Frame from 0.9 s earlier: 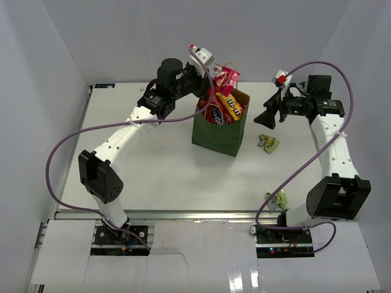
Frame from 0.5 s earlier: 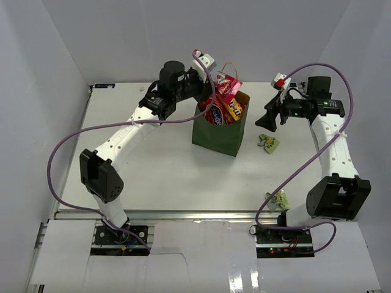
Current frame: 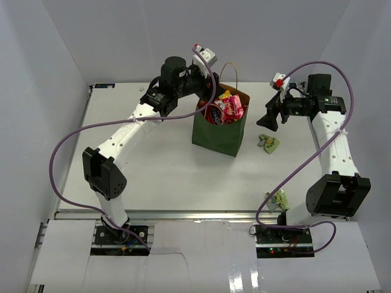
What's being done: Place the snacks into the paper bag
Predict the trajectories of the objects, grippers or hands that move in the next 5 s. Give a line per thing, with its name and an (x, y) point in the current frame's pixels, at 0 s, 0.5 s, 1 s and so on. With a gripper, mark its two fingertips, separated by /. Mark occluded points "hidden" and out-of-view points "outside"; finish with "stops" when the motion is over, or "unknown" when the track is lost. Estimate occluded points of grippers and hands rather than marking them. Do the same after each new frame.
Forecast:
small green snack packet: (269, 143) (269, 143) (269, 143) (270, 144) (255, 109) (234, 93) (230, 109) (232, 112) stops
small green snack packet: (277, 200) (277, 200) (277, 200) (277, 200) (277, 200) (277, 200) (277, 200) (277, 200) (278, 200) (278, 199) (270, 180)
robot's left gripper: (213, 79)/(225, 90) (151, 89)/(174, 98) (161, 151)/(177, 149) (164, 155)/(179, 150) (168, 160)/(182, 155) (169, 160)/(182, 155) (170, 161)/(184, 156) (168, 161)/(181, 157) (167, 163)/(180, 160) stops
robot's right gripper: (257, 122)/(265, 106) (263, 135)/(274, 124) (263, 144)/(270, 134) (266, 146)/(268, 143) (267, 90)/(270, 86) (224, 89)/(226, 85) (229, 95)/(238, 81) (264, 143)/(271, 128) (279, 201)/(277, 184) (277, 207)/(270, 190) (268, 192)/(268, 189)

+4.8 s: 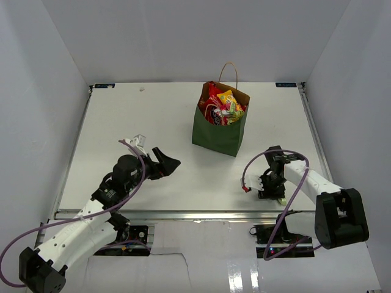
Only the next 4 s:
small green snack packet: (232, 112) (232, 112) (232, 112) (230, 113) (218, 116) (214, 117) stops
small green snack packet: (277, 197) (257, 151) (240, 110) (230, 96) (226, 115) (225, 121) stops
robot's left gripper: (165, 165)/(179, 161) (165, 166)/(179, 163) (165, 163)/(180, 160) (164, 160)/(179, 157) (165, 155)/(181, 152) (158, 145)/(176, 145) (151, 141)/(170, 141) (149, 143)/(168, 142) (149, 143)/(167, 143)
robot's right gripper: (273, 199)/(271, 190) (248, 153)/(249, 149) (237, 108)/(238, 104) (224, 92)/(226, 89) (221, 95)/(230, 81) (263, 98)/(281, 89) (261, 124)/(277, 116) (266, 116)/(284, 111) (269, 118)/(289, 113)

